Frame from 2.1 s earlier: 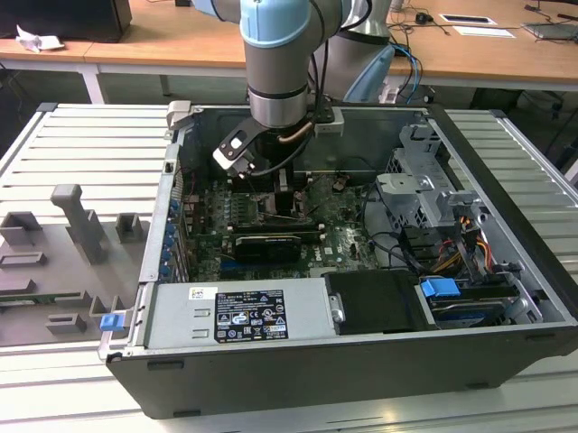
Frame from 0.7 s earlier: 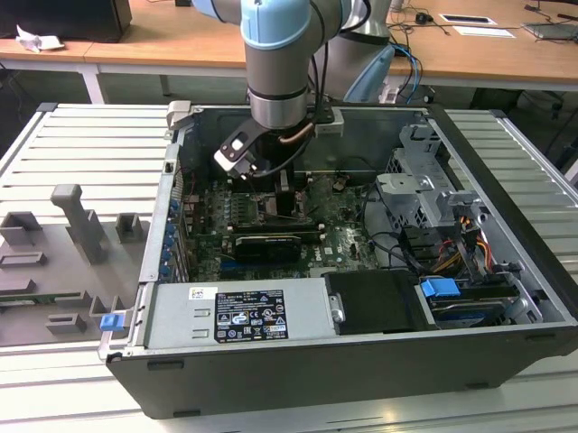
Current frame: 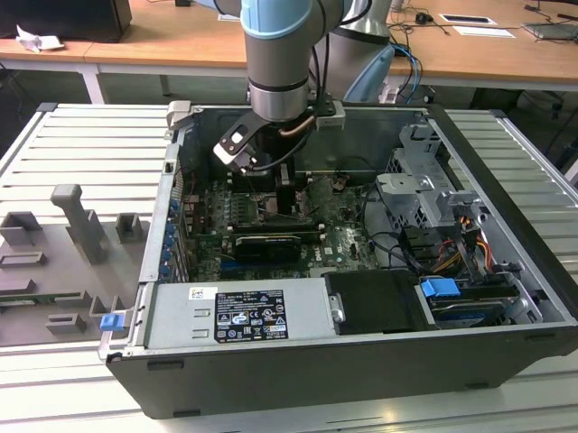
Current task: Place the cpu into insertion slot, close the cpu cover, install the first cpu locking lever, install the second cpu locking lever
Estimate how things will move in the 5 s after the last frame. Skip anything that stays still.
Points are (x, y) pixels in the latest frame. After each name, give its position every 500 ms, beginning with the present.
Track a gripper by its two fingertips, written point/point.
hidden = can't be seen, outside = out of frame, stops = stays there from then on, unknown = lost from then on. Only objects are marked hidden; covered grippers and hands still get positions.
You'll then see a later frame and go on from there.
gripper: (285, 216)/(282, 195) (285, 212)/(283, 196) (284, 203)/(284, 203) (284, 202)/(284, 202) (284, 201)/(284, 201) stops

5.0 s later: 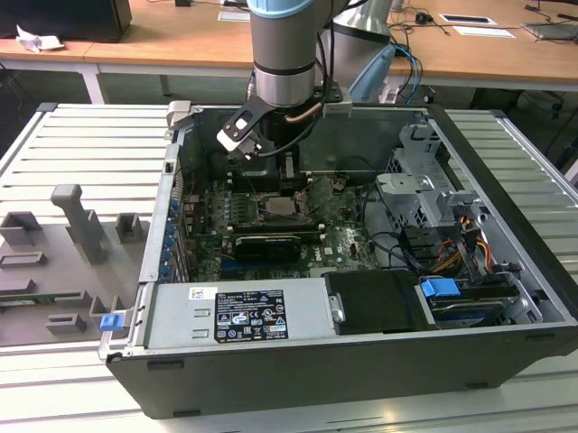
gripper: (287, 198)/(287, 198) (287, 197)/(287, 197) (287, 196)/(287, 196) (288, 192)/(288, 192) (288, 185)/(288, 185) (292, 186)/(292, 185) (304, 186)/(304, 185) (306, 184)/(306, 183) (309, 184)/(308, 183) (310, 184)/(310, 183) (315, 184)/(315, 183)

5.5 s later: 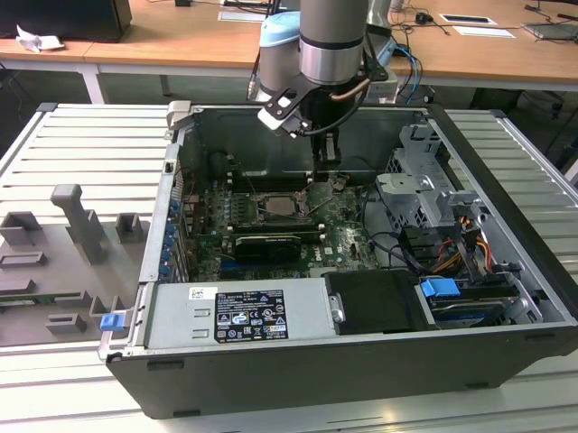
gripper: (323, 183)/(323, 183) (331, 183)/(331, 183) (335, 183)/(334, 183) (340, 185)/(340, 185) (343, 186)/(343, 186) (344, 187)/(344, 186) (344, 190)/(344, 190) (341, 192)/(340, 191) stops

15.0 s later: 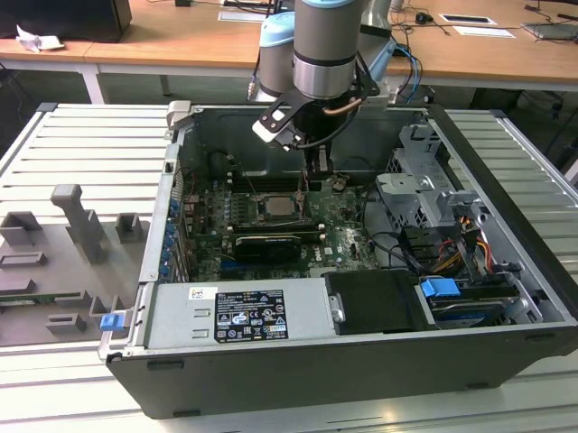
metal CPU cover: (300, 190) (292, 193) (285, 201) (281, 207) stops
metal CPU locking lever: (247, 179) (247, 179) (263, 183) (275, 186) stops
gripper: (314, 192)/(313, 192) (312, 192)/(312, 192) (311, 192)/(311, 192) (310, 192)/(310, 192) (309, 192)/(309, 192) (308, 192)/(308, 192) (306, 192)/(306, 192) (303, 193)/(303, 192) (299, 193)/(299, 192) (295, 190)/(295, 190) (295, 188)/(295, 187)

